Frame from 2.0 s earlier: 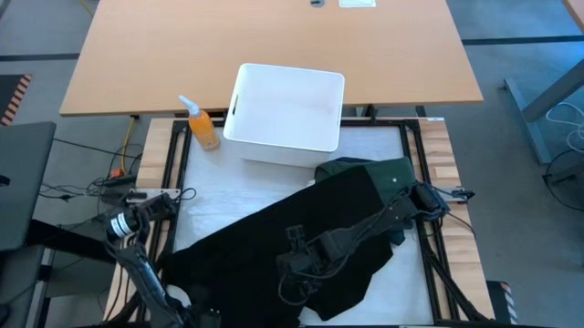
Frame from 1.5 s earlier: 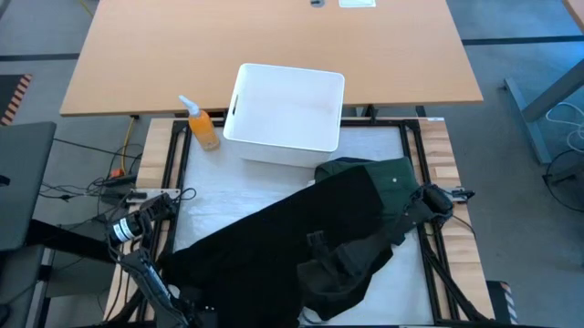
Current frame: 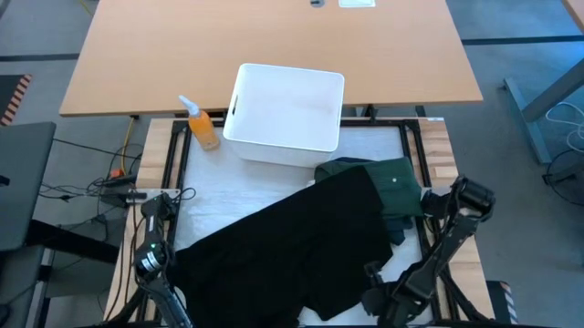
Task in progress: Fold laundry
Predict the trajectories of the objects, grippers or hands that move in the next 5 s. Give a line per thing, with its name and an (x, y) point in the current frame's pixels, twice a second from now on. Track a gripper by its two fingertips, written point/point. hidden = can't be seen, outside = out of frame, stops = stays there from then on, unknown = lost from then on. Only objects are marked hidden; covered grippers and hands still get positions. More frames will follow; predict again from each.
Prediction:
robot's left gripper: outside outside outside outside (238, 315)/(238, 315) (234, 326)/(234, 326) (223, 323)/(223, 323) (229, 320)/(229, 320) (234, 317)/(234, 317) stops
robot's right gripper: (371, 302)/(367, 292) (364, 296)/(363, 294) (365, 294)/(365, 293) (363, 292)/(363, 291) (371, 301)/(371, 300) (382, 296)/(382, 295) (361, 237)/(361, 237) (347, 195)/(347, 194) (358, 200)/(361, 189) (358, 242)/(365, 231) (359, 237)/(363, 229)

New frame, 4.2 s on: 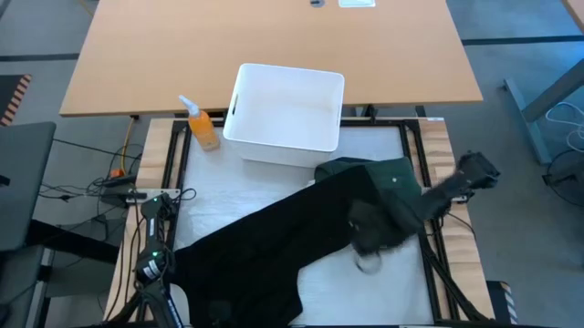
robot's left gripper: (236, 316)/(236, 316) (237, 318)/(237, 318) (237, 318)/(237, 318) (237, 318)/(237, 318) (237, 318)/(237, 318) (235, 320)/(235, 320) (232, 326)/(232, 326) outside (272, 326)/outside (272, 326)/outside outside
robot's right gripper: (364, 222)/(369, 210) (357, 240)/(362, 231) (359, 240)/(363, 231) (359, 233)/(361, 227) (362, 225)/(362, 225) (370, 187)/(370, 187) (372, 173)/(372, 173) stops

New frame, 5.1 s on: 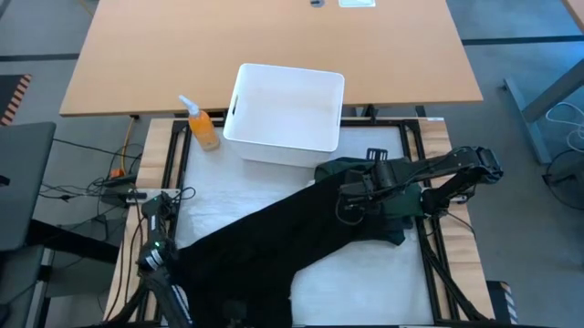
robot's left gripper: outside (236, 313)/(236, 313) (241, 288)/(241, 288) (197, 269)/(197, 269) (191, 267)/(191, 267) (178, 257)/(179, 260) (195, 281)/(195, 285) outside (208, 326)/(208, 326) (197, 322)/(197, 322) (161, 313)/(161, 313)
robot's right gripper: (369, 174)/(369, 174) (365, 159)/(365, 158) (364, 158)/(364, 157) (362, 160)/(362, 160) (359, 161)/(360, 158) (367, 165)/(369, 153) (346, 201)/(347, 188) (299, 278)/(295, 265) (272, 281)/(270, 269) (285, 269)/(284, 262) (298, 273)/(297, 270)

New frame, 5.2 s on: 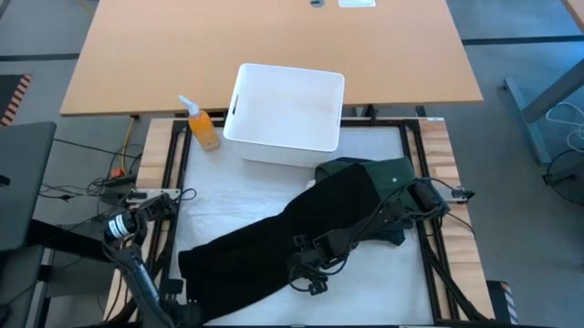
black trousers: (279, 247) (278, 247) (273, 246) (268, 248) stops
robot's left gripper: (159, 309)/(159, 309) (213, 314)/(213, 314) (187, 309)/(187, 309) (176, 314)/(176, 314) (198, 274)/(199, 275) (202, 269)/(202, 281) (207, 266)/(209, 275) (205, 271)/(205, 271) (195, 302)/(195, 302) (184, 298)/(183, 303) (210, 276)/(210, 283)
robot's right gripper: (300, 274)/(299, 271) (290, 275)/(289, 272) (324, 248)/(324, 244) (320, 246)/(320, 239) (264, 277)/(262, 268) (259, 281)/(256, 272) (260, 279)/(258, 270) (262, 279)/(260, 270) (264, 278)/(262, 270) (264, 285)/(262, 276) (295, 263)/(293, 254)

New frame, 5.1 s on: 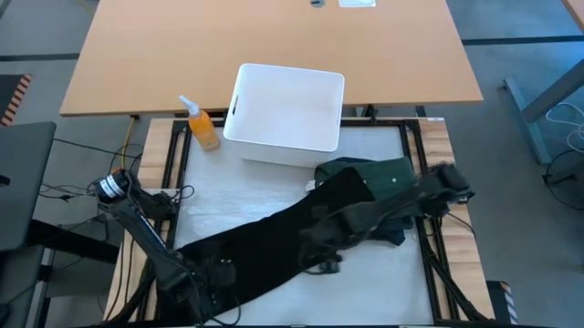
black trousers: (265, 249) (265, 249) (265, 249) (265, 249) (264, 248) (269, 246) (278, 244) (267, 251) (255, 257) (246, 261) (245, 261)
robot's left gripper: (227, 269)/(227, 277) (264, 258)/(264, 266) (267, 258)/(267, 265) (267, 256)/(268, 263) (274, 248)/(275, 255) (294, 229)/(296, 235) (319, 220)/(320, 226) (289, 218)/(290, 225) (223, 202)/(225, 209) (215, 190)/(217, 198) (216, 209)/(218, 217)
robot's right gripper: (312, 253)/(311, 244) (361, 194)/(368, 187) (363, 201)/(373, 192) (359, 200)/(363, 195) (355, 189)/(355, 188) (354, 186)/(354, 185) (354, 174)/(354, 173) (319, 201)/(319, 200) (246, 231)/(246, 230) (207, 275)/(207, 269) (258, 264)/(258, 250)

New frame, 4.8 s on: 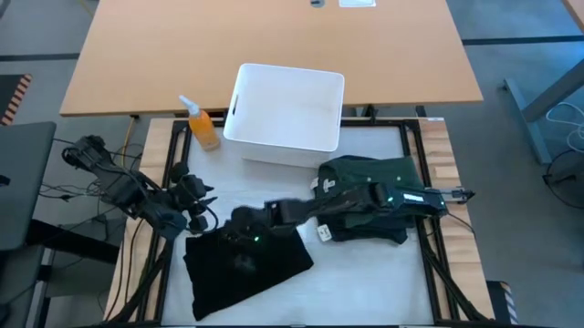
black trousers: (245, 261) (245, 261) (243, 265) (239, 271) (239, 269) (236, 275) (235, 272) (235, 271) (238, 271) (242, 273) (244, 274)
robot's left gripper: (215, 189)/(218, 197) (233, 227)/(234, 235) (243, 254)/(244, 261) (242, 268)/(243, 275) (232, 281)/(233, 287) outside (215, 311)/(216, 319) (218, 302)/(219, 310) (215, 318)/(216, 326) (212, 314)/(213, 321) (215, 311)/(215, 319)
robot's right gripper: (225, 271)/(225, 260) (285, 254)/(287, 241) (275, 242)/(275, 242) (277, 238)/(277, 238) (278, 234)/(278, 233) (279, 229)/(279, 228) (278, 223)/(278, 223) (279, 239)/(279, 238) (280, 275)/(280, 274) (308, 282)/(308, 282) (295, 275)/(295, 274)

